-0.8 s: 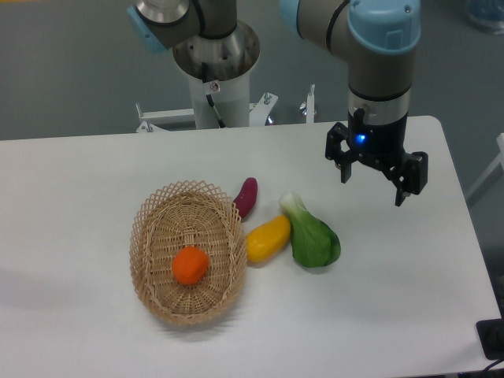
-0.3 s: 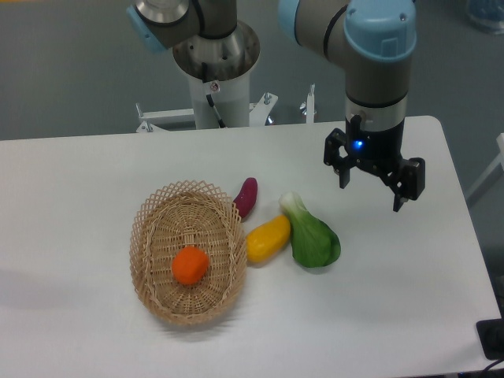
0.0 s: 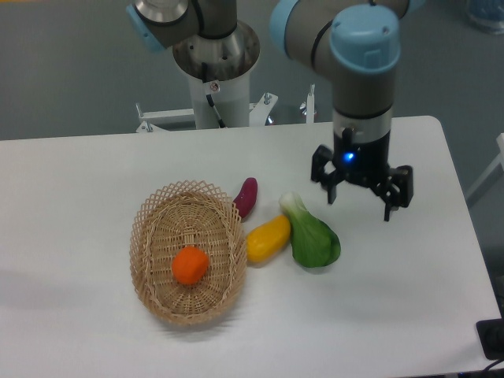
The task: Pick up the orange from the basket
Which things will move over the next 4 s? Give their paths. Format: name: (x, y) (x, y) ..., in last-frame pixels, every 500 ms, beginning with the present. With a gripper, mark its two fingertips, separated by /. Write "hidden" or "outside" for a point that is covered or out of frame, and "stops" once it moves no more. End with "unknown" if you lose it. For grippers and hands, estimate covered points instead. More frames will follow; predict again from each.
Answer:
orange: (190, 265) (190, 265) (190, 265) (190, 265) (190, 266) (190, 267) (210, 259) (293, 221) (376, 182)
gripper: (386, 214)/(335, 198) (293, 259)/(244, 248) (209, 272)/(170, 254) (207, 274)/(169, 255) (208, 274)/(171, 255) (200, 270)/(179, 260) (204, 270)/(183, 260) (266, 241)/(242, 229) (399, 180)/(373, 167)

